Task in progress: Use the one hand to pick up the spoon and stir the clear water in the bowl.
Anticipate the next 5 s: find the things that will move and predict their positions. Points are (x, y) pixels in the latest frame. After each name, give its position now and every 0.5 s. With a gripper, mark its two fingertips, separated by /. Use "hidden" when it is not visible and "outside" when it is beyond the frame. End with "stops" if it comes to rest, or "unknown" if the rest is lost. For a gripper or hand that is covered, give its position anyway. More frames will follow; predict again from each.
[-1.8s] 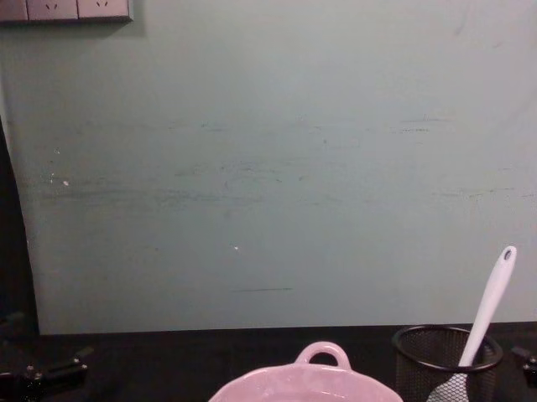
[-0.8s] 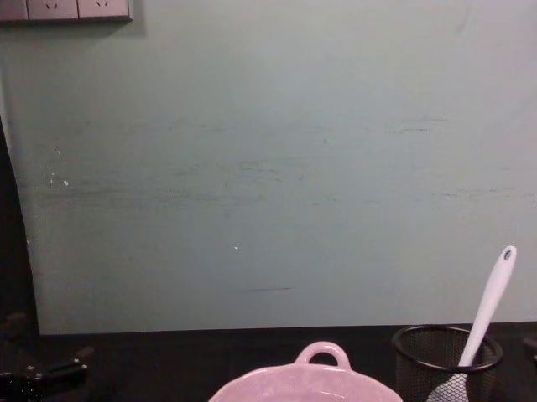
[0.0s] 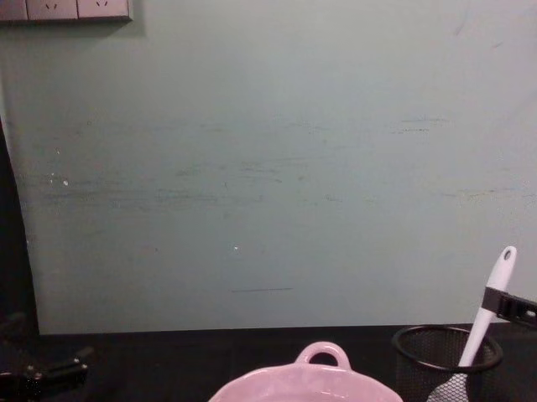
white silicone spatula: (472, 350) (472, 350) (472, 350) (471, 350) (469, 349) (466, 330) (456, 274) (443, 226) (440, 216) (428, 215) (352, 268)
robot's right gripper: (488, 297)/outside (461, 277)/(510, 295) (469, 257)/(515, 283) (477, 251)/(517, 276) (489, 252)/(509, 265) (496, 232)/(502, 235) (467, 147)/(473, 148) (439, 95)/(444, 94) (438, 95)/(444, 94) (437, 89)/(442, 89) (332, 132)/(338, 132)

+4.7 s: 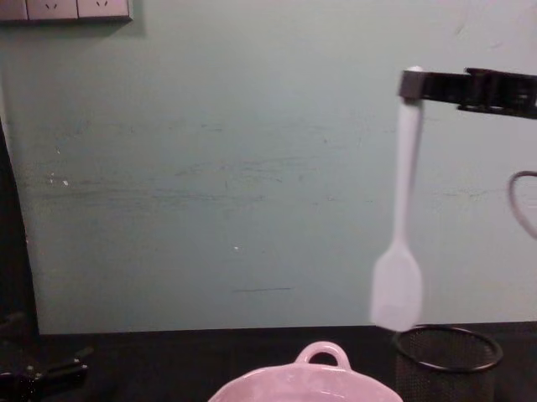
white silicone spatula: (404, 212) (317, 306) (272, 347) (279, 333) (299, 324) (306, 338) (288, 343) (263, 333) (312, 326) (330, 337) (286, 342)
robot's right gripper: (403, 85)/(409, 85) (309, 181)/(314, 180) (265, 226)/(272, 225) (253, 220)/(259, 219) (308, 209)/(314, 208) (335, 223)/(340, 222) (279, 231)/(286, 230) (250, 220)/(256, 218) (314, 210)/(320, 210) (340, 221)/(346, 220) (270, 231)/(276, 230)

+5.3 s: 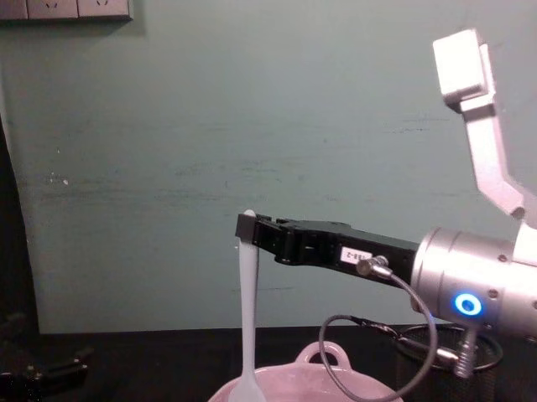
white silicone spatula: (248, 338) (283, 327) (271, 333) (260, 339) (271, 338) (313, 328) (333, 334) (284, 341) (273, 329) (289, 329) (298, 339)
robot's right gripper: (244, 224)/(250, 223) (279, 216)/(285, 216) (336, 222)/(342, 221) (294, 226)/(300, 225) (243, 219)/(249, 218) (301, 211)/(307, 210) (337, 220)/(343, 219) (278, 225)/(285, 224) (255, 213)/(262, 213) (330, 203)/(336, 203) (352, 206)/(358, 205)

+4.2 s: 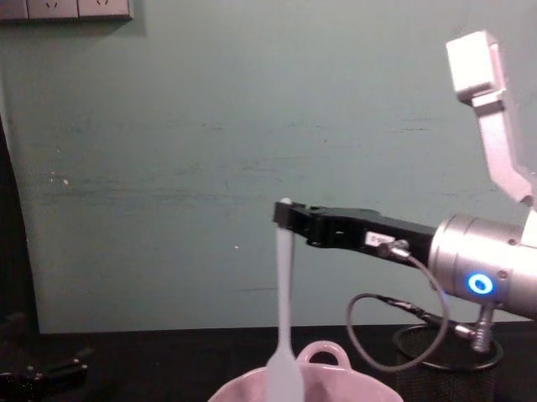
white silicone spatula: (284, 322) (293, 333) (301, 343) (302, 345) (290, 333) (301, 329) (346, 337) (288, 356) (243, 343) (296, 333) (337, 330)
robot's right gripper: (283, 210)/(289, 209) (348, 203)/(354, 203) (342, 215)/(348, 214) (268, 231)/(274, 230) (245, 221)/(251, 220) (312, 214)/(318, 213) (341, 220)/(347, 219) (282, 234)/(289, 232) (233, 227)/(240, 226) (285, 215)/(292, 215) (341, 214)/(347, 214)

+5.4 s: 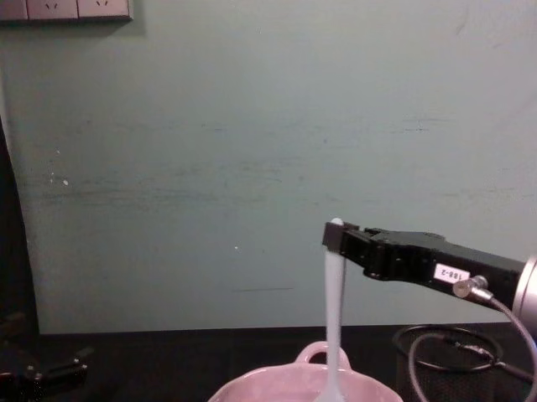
white silicone spatula: (333, 348) (265, 347) (278, 332) (330, 332) (325, 345) (287, 352) (266, 353) (309, 321) (356, 264) (419, 211) (442, 273)
robot's right gripper: (330, 232)/(336, 231) (257, 231)/(264, 230) (267, 220)/(274, 220) (337, 222)/(343, 221) (328, 235)/(334, 234) (257, 249)/(264, 247) (236, 236)/(243, 235) (302, 206)/(309, 206) (345, 136)/(351, 137) (441, 87)/(447, 89) (463, 154)/(469, 155)

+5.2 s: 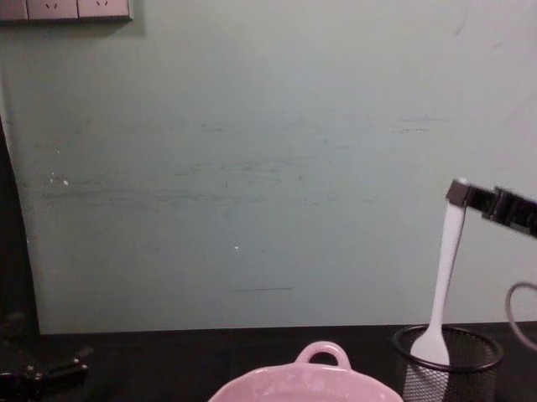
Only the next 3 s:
white silicone spatula: (438, 307) (446, 341) (459, 351) stops
robot's right gripper: (455, 190)/(461, 192) (468, 234)/(473, 237) (487, 257)/(505, 268) (502, 252)/outside outside (512, 326)/outside (507, 339)/outside

